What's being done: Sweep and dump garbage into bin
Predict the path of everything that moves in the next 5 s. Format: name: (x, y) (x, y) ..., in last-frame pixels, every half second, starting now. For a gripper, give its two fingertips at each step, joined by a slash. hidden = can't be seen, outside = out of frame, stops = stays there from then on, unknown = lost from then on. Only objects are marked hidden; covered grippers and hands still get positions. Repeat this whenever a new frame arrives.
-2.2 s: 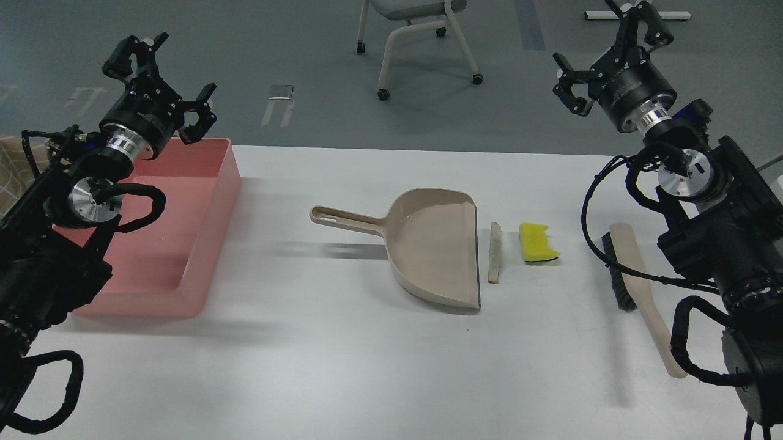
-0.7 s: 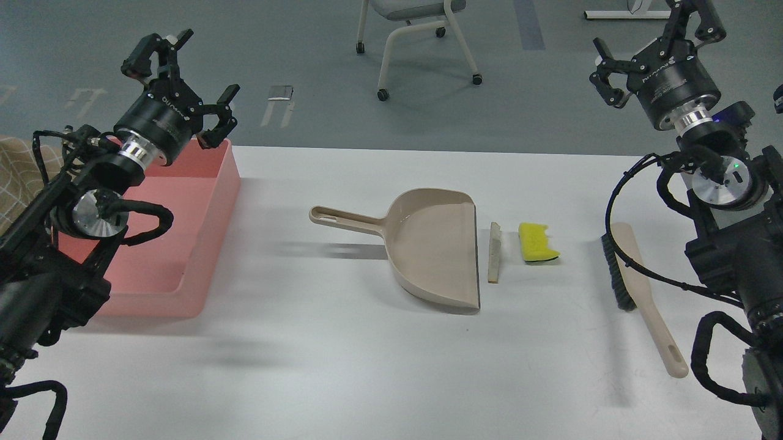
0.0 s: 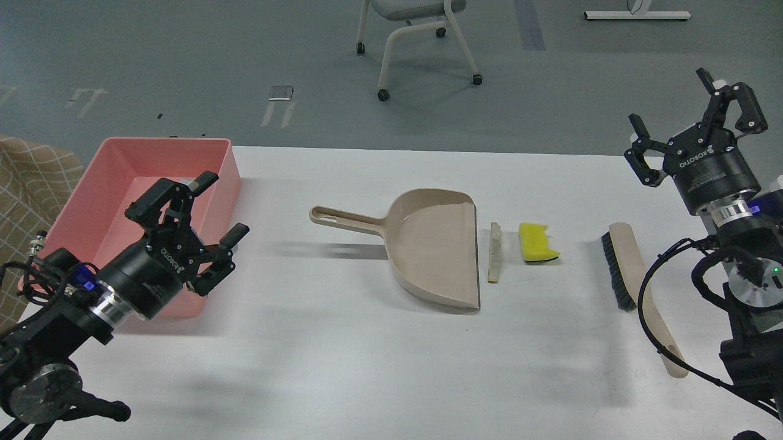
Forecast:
beige dustpan: (418, 243) (418, 243) (418, 243) (418, 243) (418, 243) (427, 231) (413, 223) (416, 225) stops
robot's left gripper: (212, 175)/(242, 222) (312, 213)/(318, 252) (339, 213)/(337, 247) (344, 201)/(343, 229) (354, 215)/(354, 220) (357, 211)/(357, 211) (345, 203)/(345, 203) stops
robot's right gripper: (702, 69)/(637, 110) (718, 79)/(651, 119) (732, 81)/(664, 121) (734, 85)/(666, 124) (734, 85)/(666, 124) (743, 80)/(675, 121) (772, 127)/(771, 174) (653, 280)/(698, 294) (643, 309)/(687, 321) (641, 316)/(652, 318) (642, 318)/(642, 318)

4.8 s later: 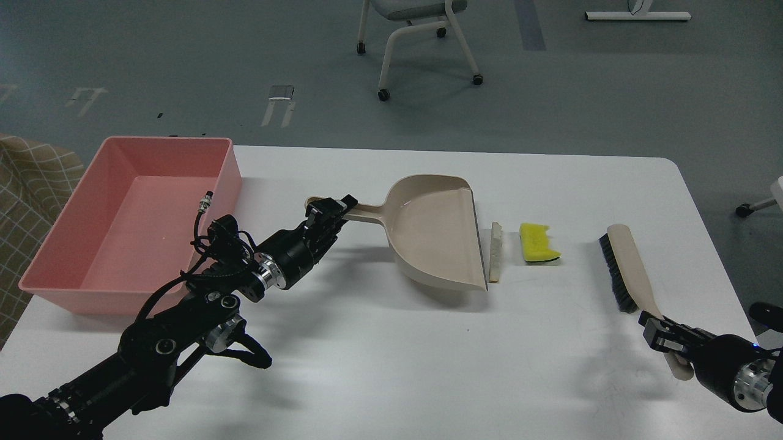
beige dustpan: (418, 230) (416, 232) (419, 234) (422, 236) (421, 228) (428, 219) (420, 215) (424, 210) (422, 208) (420, 205) (417, 203)
beige hand brush: (641, 293) (617, 276) (556, 264) (495, 251) (513, 231) (634, 224) (679, 248) (674, 259) (649, 266) (644, 263) (634, 270)
yellow-green sponge piece: (537, 243) (537, 243) (489, 240) (440, 237) (430, 228) (439, 219) (432, 214) (437, 210) (434, 208) (432, 205) (429, 202)
triangular bread slice: (494, 252) (494, 252) (465, 256) (435, 261) (421, 253) (430, 246) (425, 242) (428, 238) (427, 236) (425, 233) (421, 230)
robot's left gripper: (352, 205)/(352, 205) (350, 209)/(350, 209) (354, 218)/(354, 218) (357, 216)/(357, 216) (354, 207)/(354, 207) (360, 199)/(360, 199) (353, 196)/(353, 196) (356, 192)/(356, 192) (355, 190)/(355, 190) (354, 186)/(354, 186) (351, 184)/(351, 184)
robot's right gripper: (646, 320)/(646, 320) (622, 303)/(622, 303) (578, 296)/(578, 296) (506, 288)/(506, 288) (523, 260)/(523, 260) (640, 252)/(640, 252) (684, 274)/(684, 274) (681, 288)/(681, 288) (651, 289)/(654, 290) (643, 284)/(662, 292) (650, 260)/(674, 272)

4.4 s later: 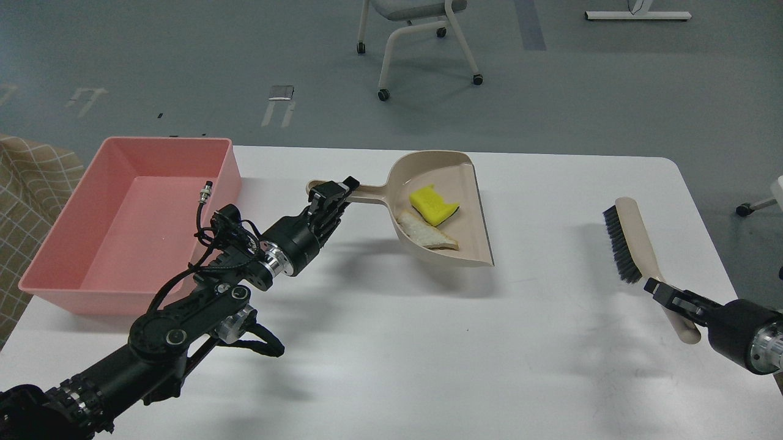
beige dustpan: (421, 205) (417, 203) (414, 201) (398, 172) (283, 109) (130, 120) (89, 167) (82, 185) (83, 164) (82, 97) (253, 111)
beige hand brush: (646, 262) (636, 269) (625, 276) (618, 281) stops
yellow-green sponge piece: (433, 205) (430, 203) (426, 200) (411, 172) (292, 111) (127, 117) (97, 163) (141, 208) (192, 226) (194, 220) (194, 219)
triangular bread slice: (426, 233) (422, 231) (418, 228) (403, 202) (299, 142) (150, 151) (104, 196) (95, 216) (115, 220) (164, 246) (172, 251)
robot's left gripper: (354, 187)/(354, 187) (352, 184)/(352, 184) (351, 185)/(351, 185) (327, 158)/(327, 158) (201, 116)/(201, 116) (18, 133)/(18, 133) outside outside outside outside (126, 53)/(126, 53)
robot's right gripper: (644, 283)/(661, 291) (646, 270)/(670, 281) (671, 188)/(691, 205) (659, 134)/(667, 158) (683, 132)/(685, 159) (697, 134)/(695, 165) (700, 131)/(697, 163) (703, 132)/(700, 164) (692, 135)/(686, 167) (690, 128)/(684, 160) (689, 122)/(681, 154)

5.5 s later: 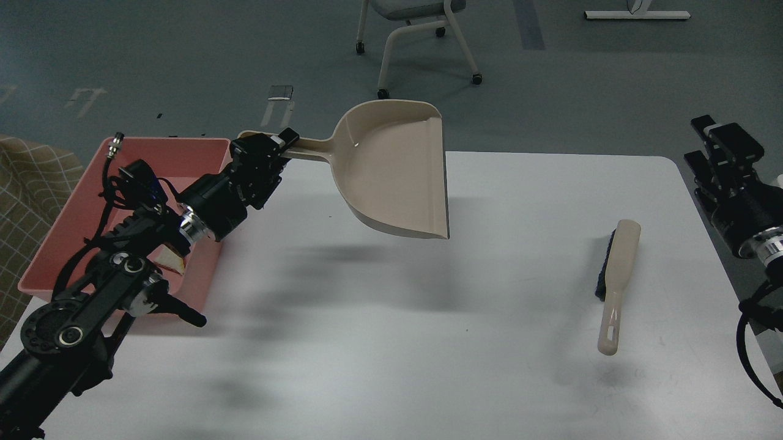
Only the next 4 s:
beige dustpan: (378, 164) (421, 216) (415, 230) (413, 235) stops
robot's left gripper: (296, 142)/(296, 142) (353, 193)/(353, 193) (350, 195)/(347, 212) (350, 193)/(344, 218) (318, 179)/(310, 206) (300, 145)/(290, 176) (230, 31)/(262, 83) outside/(189, 37) unknown
robot's right gripper: (700, 118)/(691, 151) (704, 121)/(695, 154) (703, 128)/(695, 161) (703, 128)/(695, 161) (703, 132)/(694, 165) (697, 133)/(687, 170) (697, 85)/(669, 135) (706, 9)/(653, 64) unknown

